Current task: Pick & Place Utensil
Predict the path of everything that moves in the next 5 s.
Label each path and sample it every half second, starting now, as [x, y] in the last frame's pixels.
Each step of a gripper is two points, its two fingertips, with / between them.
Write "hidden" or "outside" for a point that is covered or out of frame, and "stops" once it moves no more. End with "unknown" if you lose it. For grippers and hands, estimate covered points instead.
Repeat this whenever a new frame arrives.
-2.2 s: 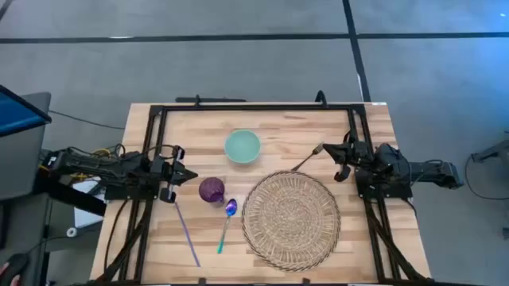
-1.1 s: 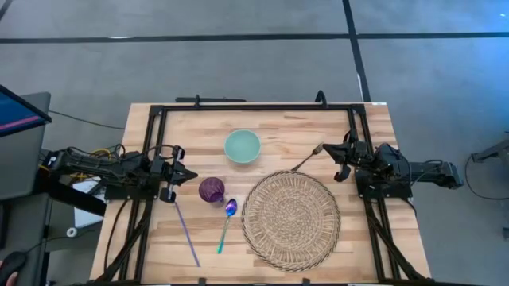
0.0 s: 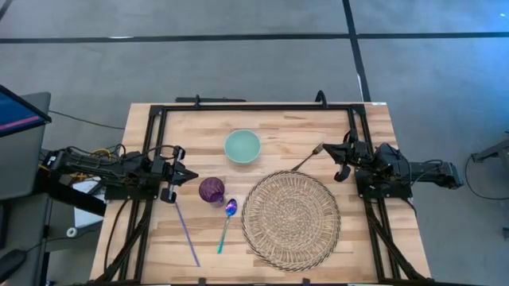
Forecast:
robot's left gripper: [199, 176]/[199, 176] [199, 176]/[199, 176] [199, 176]/[199, 176] [199, 176]/[199, 176] [199, 176]/[199, 176] [199, 176]/[198, 176] [193, 167]/[193, 167] [191, 156]/[191, 156] [229, 138]/[231, 145] [251, 142]/[254, 149] [256, 141]/[258, 147]
robot's right gripper: [323, 145]/[323, 145] [323, 145]/[323, 145] [323, 145]/[323, 145] [323, 145]/[323, 145] [323, 145]/[323, 145] [323, 145]/[323, 145] [323, 146]/[323, 146] [333, 134]/[333, 133] [326, 139]/[327, 132] [307, 141]/[309, 132] [300, 140]/[302, 133]

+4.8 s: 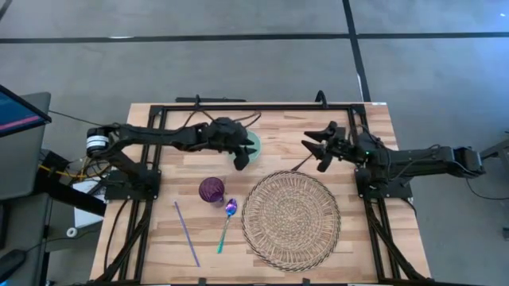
green bowl: [243, 147] [243, 147] [243, 147] [247, 146] [253, 155] [261, 168] [261, 169] [263, 173] [273, 186] [284, 200] [293, 217]
robot's left gripper: [255, 143]/[257, 150] [255, 152]/[257, 158] [253, 155]/[254, 160] [254, 158]/[254, 158] [259, 178]/[259, 179] [257, 186]/[257, 186] [257, 186]/[257, 186] [257, 186]/[257, 187] [257, 185]/[256, 188] stops
robot's right gripper: [301, 141]/[304, 133] [300, 139]/[303, 131] [300, 138]/[303, 131] [300, 139]/[302, 132] [300, 145]/[301, 137] [284, 180]/[281, 172] [266, 187]/[264, 177] [267, 188]/[265, 180] [269, 190]/[269, 190] [285, 211]/[285, 210] [296, 242]/[296, 242]

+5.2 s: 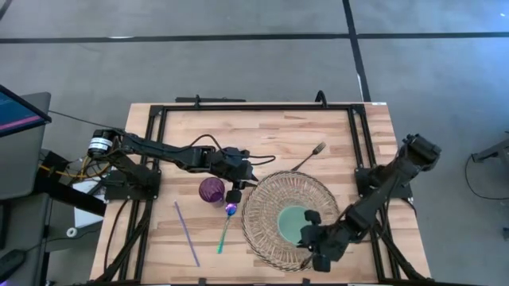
robot's left gripper: [258, 182]/[257, 186] [258, 182]/[257, 186] [258, 178]/[257, 183] [261, 184]/[260, 189] [263, 191]/[262, 195] [263, 190]/[262, 195] [263, 190]/[262, 195] [263, 188]/[262, 193] stops
robot's right gripper: [299, 248]/[299, 248] [294, 255]/[294, 250] [287, 262]/[286, 254] [291, 224]/[290, 216] [286, 174]/[290, 169] [301, 154]/[307, 152] [308, 155]/[312, 151] [312, 160]/[313, 155] [313, 159]/[313, 153] [311, 157]/[309, 152] [312, 154]/[312, 153]

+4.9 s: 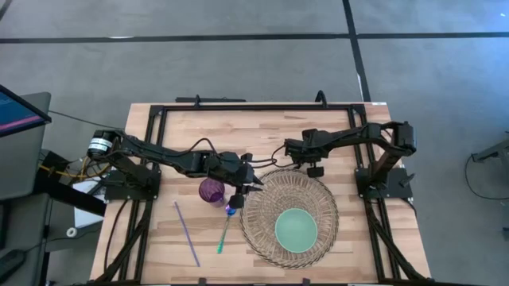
dark metal fork: [308, 157] [308, 157] [310, 159] [310, 161] [311, 178] [305, 197] [294, 212] [286, 224] stops
robot's left gripper: [263, 185]/[262, 190] [263, 185]/[262, 190] [263, 186]/[262, 190] [263, 186]/[262, 190] [263, 186]/[262, 190] [263, 187]/[262, 191] [263, 186]/[262, 190] [263, 186]/[262, 190] [264, 185]/[264, 190] [269, 183]/[268, 188] [274, 183]/[273, 188]
robot's right gripper: [311, 154]/[311, 153] [312, 160]/[311, 154] [312, 159]/[311, 156] [311, 160]/[311, 159] [305, 164]/[305, 164] [291, 211]/[291, 210] [284, 223]/[285, 222] [283, 225]/[283, 222] [283, 221]/[283, 217] [293, 191]/[293, 186] [302, 175]/[303, 171]

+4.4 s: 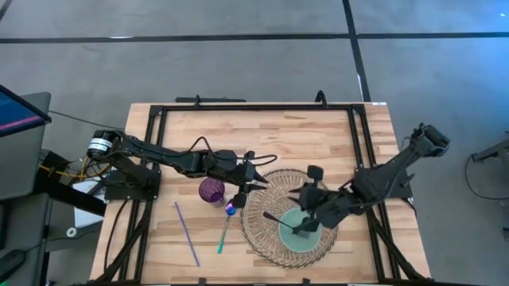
purple cup: [212, 191] [212, 191] [212, 191] [212, 191] [216, 177] [218, 171] stops
robot's left gripper: [268, 183]/[268, 188] [273, 182]/[272, 187] [272, 192]/[272, 196] [244, 223]/[245, 226] [230, 222]/[231, 224] [225, 214]/[227, 216] [242, 217]/[244, 219] [233, 216]/[235, 217] [229, 224]/[231, 226] [226, 220]/[228, 222] [225, 220]/[227, 222]
robot's right gripper: [289, 196]/[290, 192] [302, 176]/[303, 173] [303, 154]/[305, 150] [291, 161]/[291, 156] [281, 156]/[281, 152] [280, 155]/[280, 151] [279, 152]/[280, 147] [279, 144]/[280, 140] [279, 148]/[280, 143] [280, 156]/[280, 152] [280, 159]/[280, 155]

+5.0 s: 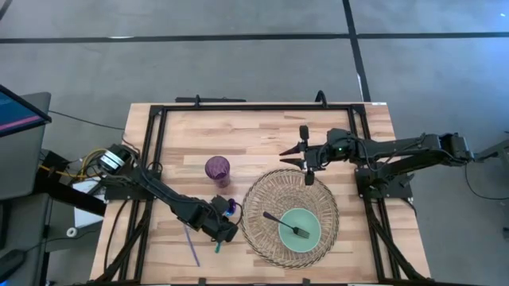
iridescent spoon: [224, 223] [234, 220] [245, 217] [245, 207] [258, 185] [263, 163] [260, 155] [258, 147] [261, 143] [266, 144] [268, 144]
robot's left gripper: [225, 220]/[227, 222] [226, 221]/[227, 222] [252, 220]/[252, 220] [258, 197]/[258, 198] [267, 170]/[268, 170] [270, 156]/[270, 157] [269, 154]/[269, 154] [259, 143]/[260, 143] [263, 136]/[263, 136] [268, 139]/[268, 140] [270, 140]/[270, 141]
robot's right gripper: [280, 159]/[280, 155] [280, 160]/[280, 155] [280, 159]/[280, 155] [280, 159]/[280, 155] [276, 170]/[275, 166] [264, 165]/[263, 161] [264, 163]/[263, 158] [269, 164]/[269, 160] [269, 152]/[271, 148] stops

